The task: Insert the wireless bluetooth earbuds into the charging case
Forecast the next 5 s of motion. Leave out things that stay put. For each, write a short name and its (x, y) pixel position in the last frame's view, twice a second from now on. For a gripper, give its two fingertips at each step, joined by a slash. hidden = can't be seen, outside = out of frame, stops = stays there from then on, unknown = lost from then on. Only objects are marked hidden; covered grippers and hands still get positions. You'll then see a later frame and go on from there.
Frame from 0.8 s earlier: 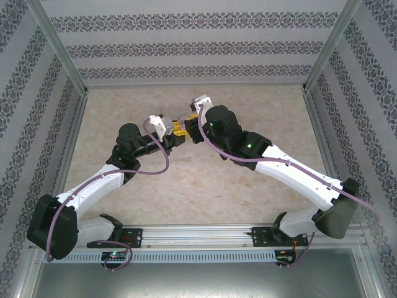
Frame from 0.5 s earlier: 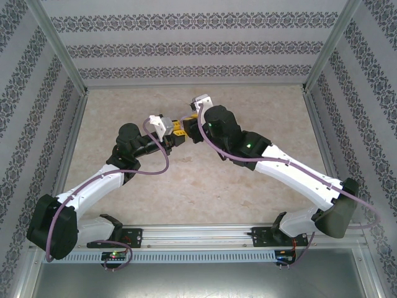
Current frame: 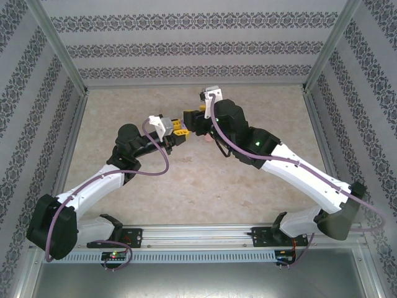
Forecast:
purple round earbud charging case: (187, 122) (188, 122) (190, 125) (192, 128) (194, 132) (194, 129) (192, 132) (192, 133) hidden hidden (189, 142)
robot's left gripper: (189, 125)/(191, 129) (189, 125)/(191, 129) (191, 129)/(193, 132) (193, 130)/(195, 134) (195, 132)/(196, 136) (194, 129)/(196, 133) (192, 135)/(194, 136) (193, 143)/(196, 143) (188, 144)/(193, 143) (174, 143)/(186, 139) (148, 125)/(168, 122)
robot's right gripper: (187, 112)/(200, 109) (200, 101)/(214, 100) (192, 107)/(201, 107) (188, 114)/(193, 114) (195, 123)/(198, 123) (220, 127)/(227, 127) (229, 143)/(249, 146) (236, 144)/(257, 149) (238, 142)/(260, 147) (239, 138)/(261, 144) (258, 129)/(282, 134)

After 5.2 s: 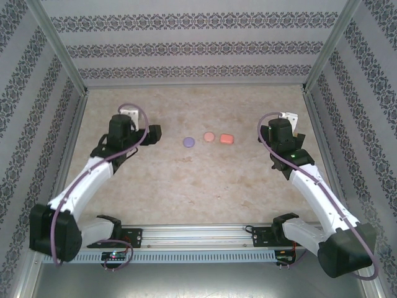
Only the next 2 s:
robot's left gripper: (136, 128)/(158, 128) (120, 138)/(143, 141) (122, 141)/(143, 144) (119, 139)/(140, 141) (119, 139)/(140, 140)
robot's right gripper: (269, 129)/(293, 135) (267, 132)/(290, 135) (261, 135)/(283, 137) (260, 135)/(281, 136) (258, 135)/(280, 136)

